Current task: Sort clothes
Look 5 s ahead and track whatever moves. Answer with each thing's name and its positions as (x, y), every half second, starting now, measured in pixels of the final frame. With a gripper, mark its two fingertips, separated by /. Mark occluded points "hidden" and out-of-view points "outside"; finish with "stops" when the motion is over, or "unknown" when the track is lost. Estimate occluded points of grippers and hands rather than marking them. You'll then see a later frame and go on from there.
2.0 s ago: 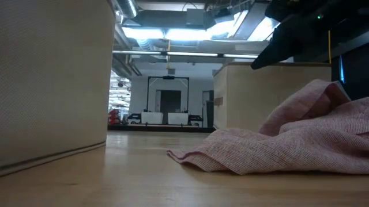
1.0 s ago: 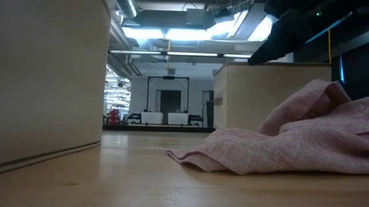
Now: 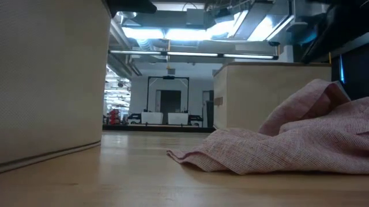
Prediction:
pink checked shirt: (295, 139) (301, 145) (304, 143) (302, 146) stops
grey sock with paper tag: hidden hidden (277, 130) (271, 127) (255, 115) (223, 88) (191, 61) (182, 55) (178, 55) (161, 33) (138, 5)
grey sock with green patch: hidden hidden hidden hidden hidden hidden (199, 18) (196, 18) (193, 17) (199, 13) (209, 25)
left gripper: (156, 10)/(147, 0) (151, 19)/(152, 5) (151, 19)/(152, 5) (151, 19)/(153, 5) (154, 19)/(156, 4) (160, 18)/(164, 3) (167, 16)/(171, 1) (171, 14)/(175, 4) (175, 12)/(178, 7) outside outside
right gripper: (305, 63)/(302, 60) (353, 125)/(338, 122) (300, 112)/(285, 109) (294, 122)/(281, 120) (275, 109)/(265, 109) (234, 63)/(229, 64) (193, 16)/(193, 19) (184, 9)/(186, 12) (183, 11)/(185, 14) (188, 3)/(190, 7) (200, 17)/(201, 20)

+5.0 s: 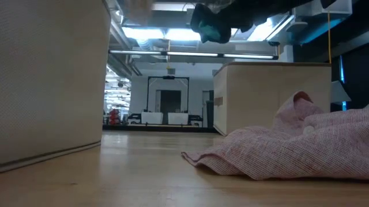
grey sock with green patch: (209, 25) (209, 28) (208, 30) (207, 27) (205, 20) (203, 16) (201, 12) (198, 9) hidden hidden hidden
right gripper: (200, 17)/(201, 20) (199, 20)/(200, 23) (199, 22)/(200, 25) (197, 20)/(198, 23) (196, 13)/(197, 16) (193, 8)/(195, 11) (191, 3)/(193, 7) (182, 2)/(194, 6) (183, 4)/(206, 11) (232, 3)/(220, 26) (229, 9)/(220, 31)

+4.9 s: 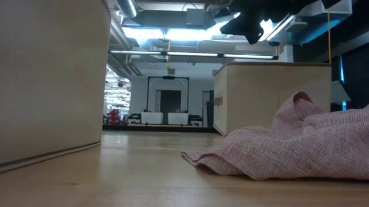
pink checked shirt: (300, 146) (300, 146) (300, 146) (300, 146) (300, 146) (294, 145) (280, 143) (265, 141) (224, 106) (166, 49) (125, 10)
right gripper: (228, 8)/(220, 30) (230, 12)/(221, 33) (236, 17)/(227, 37) (254, 14)/(245, 35) outside outside outside (316, 126)/(308, 122) outside outside outside

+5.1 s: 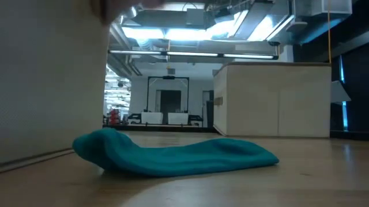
pink checked shirt: (118, 3) hidden (135, 8) (135, 12) (127, 18) (105, 5) hidden (110, 5) hidden hidden hidden
right gripper: outside outside outside outside outside outside (212, 120)/(200, 108) (182, 122)/(178, 110) (174, 140)/(174, 125) (166, 158)/(169, 140) (166, 158)/(168, 142)

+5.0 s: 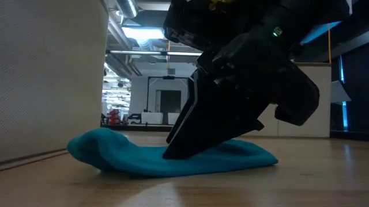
teal sock: (168, 156) (176, 151) hidden hidden hidden hidden hidden hidden hidden hidden hidden
left gripper: outside outside outside outside outside outside outside (126, 6)/(123, 1) (115, 26)/(114, 24) (110, 46)/(107, 44) outside
right gripper: (166, 158)/(168, 142) (175, 154)/(175, 148) outside outside outside outside outside outside (289, 32)/(288, 37) (309, 40)/(302, 47) (301, 46)/(297, 48)

